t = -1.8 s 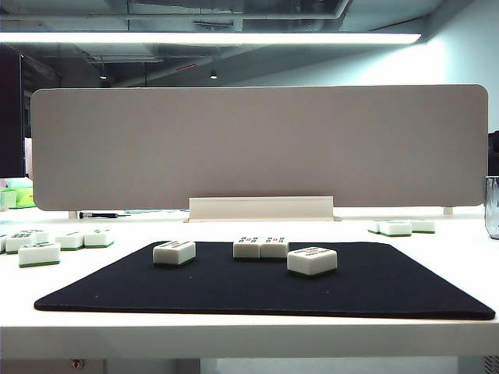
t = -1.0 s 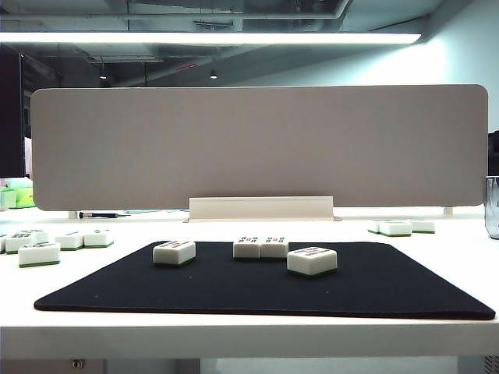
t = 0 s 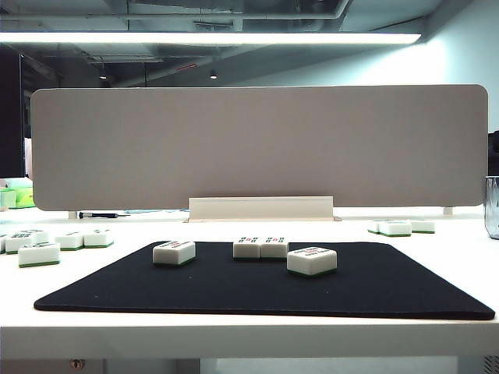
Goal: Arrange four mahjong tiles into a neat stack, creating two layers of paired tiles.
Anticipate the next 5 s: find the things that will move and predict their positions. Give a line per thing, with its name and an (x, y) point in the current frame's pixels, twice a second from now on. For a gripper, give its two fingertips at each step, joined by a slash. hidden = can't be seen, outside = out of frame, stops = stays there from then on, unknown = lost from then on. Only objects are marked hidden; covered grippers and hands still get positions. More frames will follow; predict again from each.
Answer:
robot's left gripper: outside outside outside outside outside outside outside (183, 37)/(184, 35) (223, 104)/(224, 104) (274, 189)/(299, 190) (289, 241)/(325, 246)

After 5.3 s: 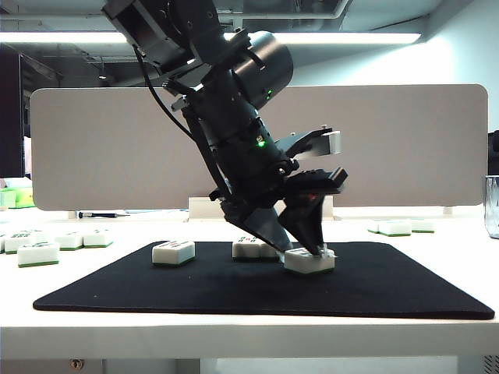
white and green mahjong tile: (310, 261) (318, 261) (335, 264) (345, 266) (344, 262) (335, 247) (276, 214) (272, 223) (272, 226) (278, 231) (277, 231)
robot's left gripper: (291, 251)/(322, 254) (303, 246)/(315, 247) (297, 246)/(338, 247) (321, 236)/(368, 228) (322, 269)/(368, 266) (334, 236)/(367, 234) (260, 216)/(287, 212) (262, 226)/(289, 223) (262, 229)/(289, 225) (259, 232)/(300, 227) (256, 233)/(295, 230)

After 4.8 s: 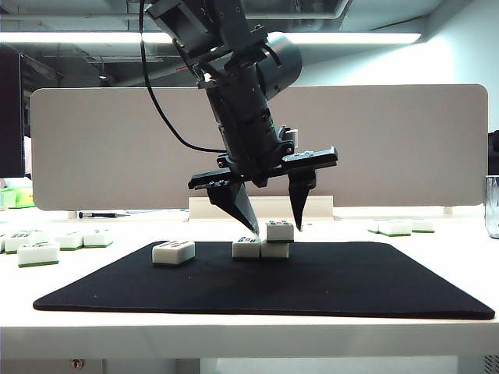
white and green mahjong tile: (174, 253) (174, 253) (174, 253) (174, 253) (174, 253) (174, 253) (174, 253) (189, 244) (248, 216) (247, 220) (246, 223)
robot's left gripper: (258, 232)/(299, 227) (254, 232)/(293, 231) (261, 201)/(300, 198) (191, 182)/(221, 190) (182, 204)/(181, 210) (186, 227)/(172, 235) (185, 248)/(171, 256) (193, 235)/(184, 241) (258, 213)/(252, 221) (249, 217)/(242, 226) (254, 218)/(248, 227)

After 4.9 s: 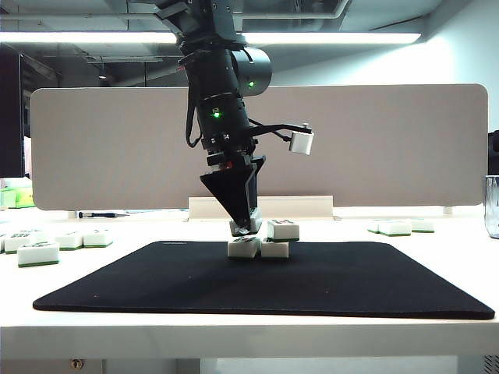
white and green mahjong tile: (283, 231) (283, 231) (283, 231) (283, 231) (282, 231) (269, 231) stops
robot's left gripper: (254, 218)/(248, 227) (255, 216)/(248, 227) (257, 218)/(248, 234) (253, 197)/(248, 211) (304, 191)/(320, 210) (285, 208)/(297, 233) (301, 195)/(315, 222) (221, 151)/(240, 173) (193, 190)/(210, 196) (206, 215)/(209, 216) (219, 224)/(221, 225)

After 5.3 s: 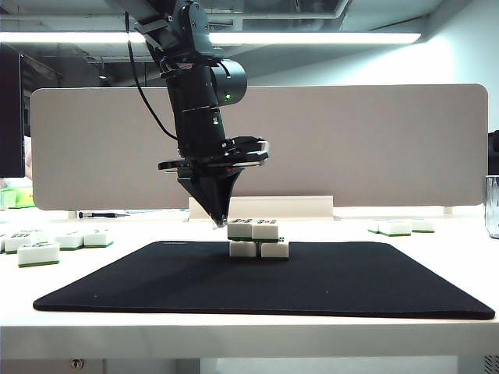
robot's left gripper: (221, 225)/(223, 225) (226, 225)/(228, 225) (228, 225)/(230, 225) (194, 205)/(196, 206) (104, 64)/(106, 65) outside outside outside outside outside outside

